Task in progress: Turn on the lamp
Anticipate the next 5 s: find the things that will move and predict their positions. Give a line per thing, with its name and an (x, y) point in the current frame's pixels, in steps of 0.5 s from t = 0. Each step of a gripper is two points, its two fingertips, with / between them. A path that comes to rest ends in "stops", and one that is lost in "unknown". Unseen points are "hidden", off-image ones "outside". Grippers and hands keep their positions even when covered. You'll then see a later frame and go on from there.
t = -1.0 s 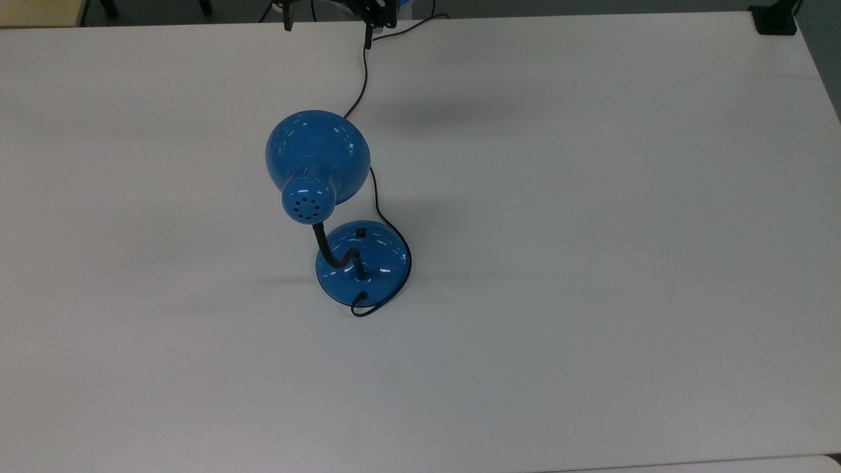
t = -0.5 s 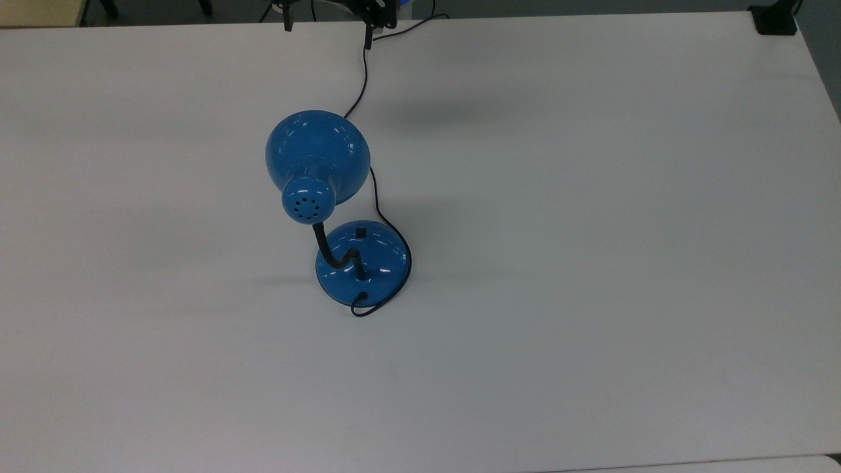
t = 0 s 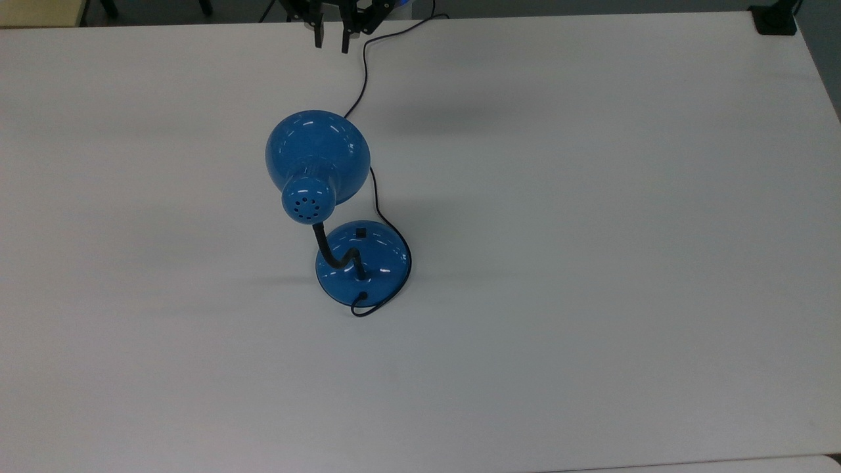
gripper: (323, 41)/(346, 46) (342, 69)/(343, 69) (365, 136)/(366, 136) (376, 181)/(376, 181) (378, 207)/(379, 208) (370, 222)/(371, 222) (362, 230)/(362, 230) (363, 237)/(363, 237) (363, 239)/(364, 239) (354, 199)/(355, 200) (354, 130)/(359, 131)

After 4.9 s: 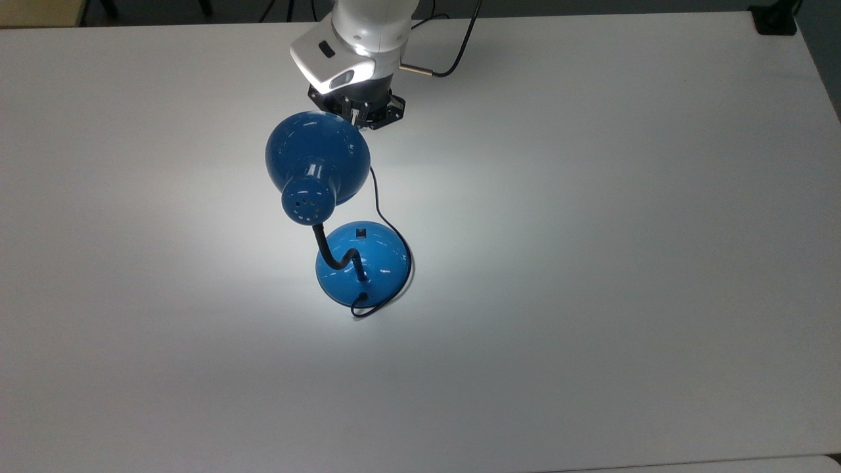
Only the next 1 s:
gripper: (353, 136)/(357, 137) (337, 64)/(363, 71) (302, 30)/(369, 46)

